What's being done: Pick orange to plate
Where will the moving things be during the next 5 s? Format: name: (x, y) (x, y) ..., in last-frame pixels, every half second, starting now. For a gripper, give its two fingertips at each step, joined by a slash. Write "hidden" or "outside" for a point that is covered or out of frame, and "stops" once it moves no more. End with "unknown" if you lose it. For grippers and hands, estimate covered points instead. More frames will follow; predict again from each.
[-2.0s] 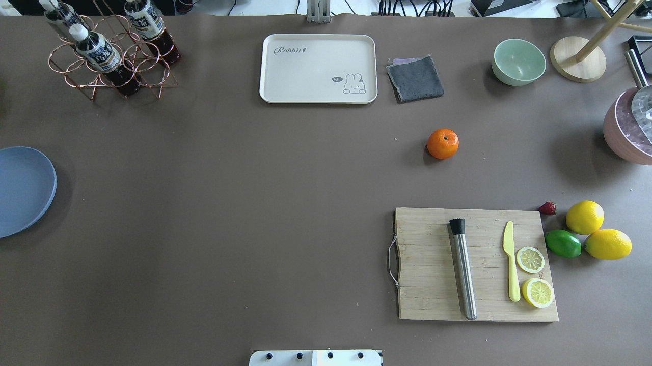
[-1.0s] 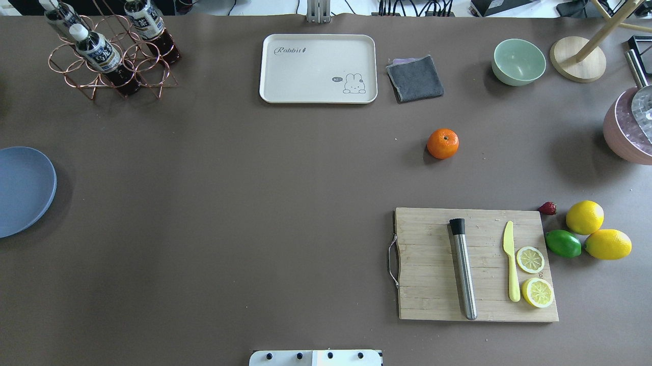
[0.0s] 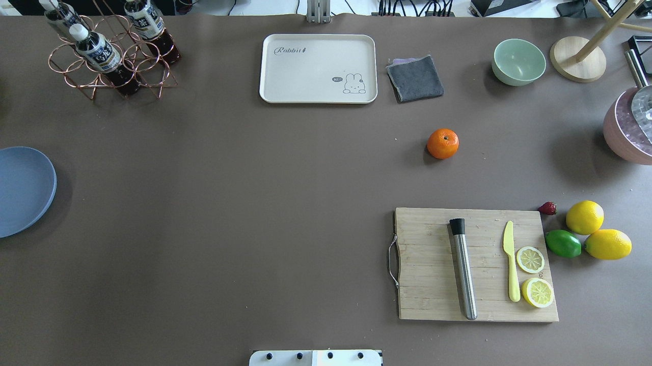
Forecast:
robot's right gripper: outside outside outside outside (651, 156)/outside (645, 158)/outside (642, 160)/outside (635, 164)/outside (629, 166)/outside (625, 168)/outside (622, 170)/(650, 156)

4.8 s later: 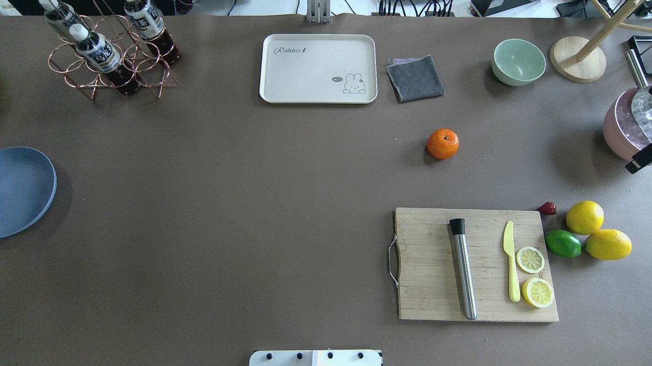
blue plate: (6, 192) (30, 181) (53, 170) (76, 160) (168, 165) (254, 181) (304, 198) (316, 211) stops
robot's left gripper: outside outside outside (53, 166)/(54, 166) (159, 179)/(160, 179) (243, 201)/(244, 200) (266, 219)/(267, 219) (264, 228)/(275, 223) (253, 232)/(286, 219) stops
robot's right gripper: (623, 170)/(651, 156) (622, 169)/(650, 155) (603, 155)/(632, 140) (532, 141)/(564, 129) (473, 141)/(505, 128) (450, 140)/(484, 127) (442, 139)/(476, 127) (438, 142)/(472, 130) (429, 142)/(462, 132) (424, 149)/(456, 140) (420, 150)/(445, 143)

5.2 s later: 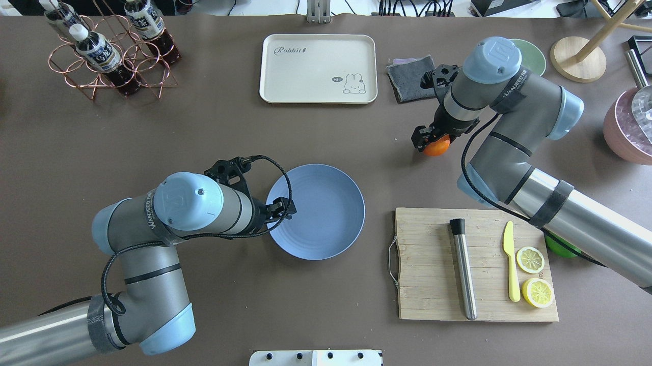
orange: (435, 140) (387, 151) (323, 207) (318, 207) stops
robot's left gripper: (252, 225)/(287, 210) (220, 190)/(256, 179) (175, 168)/(212, 160) (174, 166)/(211, 159) (175, 166)/(212, 159) (131, 152)/(171, 148) (7, 137)/(50, 142) outside outside outside outside
robot's right gripper: (406, 145)/(432, 138) (340, 177)/(371, 174) (305, 214)/(337, 212) (300, 214)/(331, 212) (296, 211)/(334, 208) (360, 164)/(399, 163) (512, 139)/(548, 131) outside outside outside outside

